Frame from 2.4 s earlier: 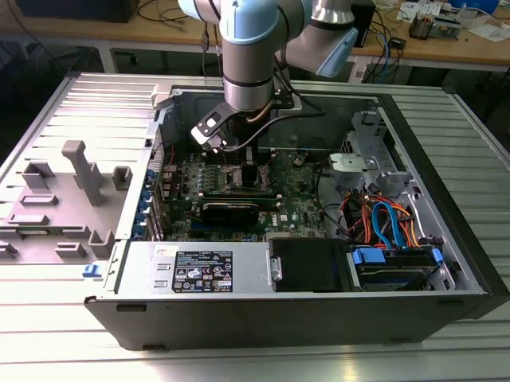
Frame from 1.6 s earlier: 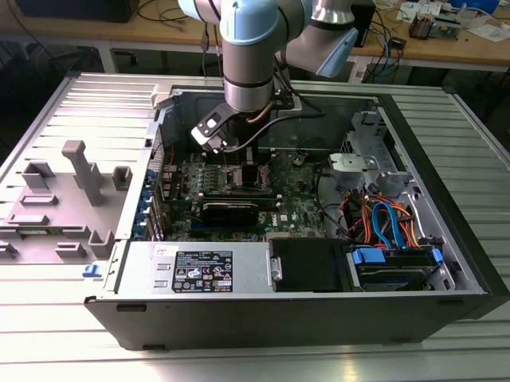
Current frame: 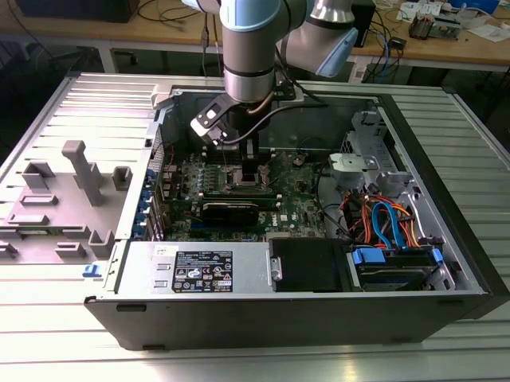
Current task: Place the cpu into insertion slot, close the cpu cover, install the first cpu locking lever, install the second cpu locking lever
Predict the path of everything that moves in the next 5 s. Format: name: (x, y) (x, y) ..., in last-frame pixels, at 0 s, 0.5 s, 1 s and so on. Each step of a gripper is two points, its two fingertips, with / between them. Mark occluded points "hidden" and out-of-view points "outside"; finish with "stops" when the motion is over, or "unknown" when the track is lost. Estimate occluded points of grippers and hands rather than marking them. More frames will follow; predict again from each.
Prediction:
gripper: (248, 179)/(247, 167) (248, 174)/(248, 170) (248, 172)/(248, 172) stops

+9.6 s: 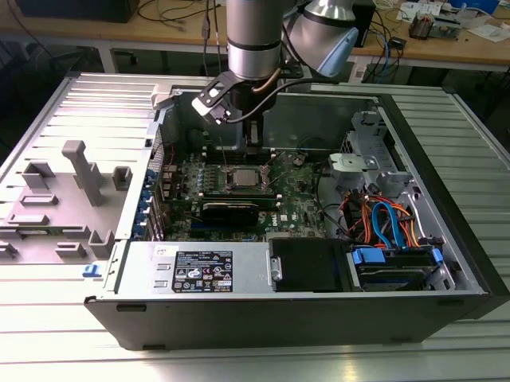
gripper: (251, 160)/(251, 160) (251, 160)/(251, 159) (254, 160)/(254, 159) (257, 160)/(257, 159) (257, 159)/(257, 159) (258, 156)/(258, 156) stops

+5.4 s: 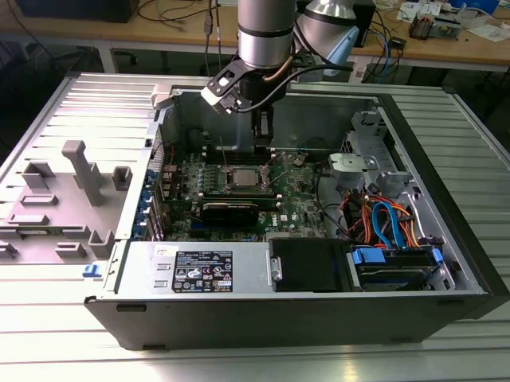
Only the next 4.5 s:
gripper: (260, 153)/(260, 153) (260, 153)/(259, 153) (262, 153)/(262, 153) (266, 154)/(266, 153) (269, 154)/(269, 153) (271, 154)/(271, 153) (273, 154)/(273, 153) (275, 154)/(275, 154) stops

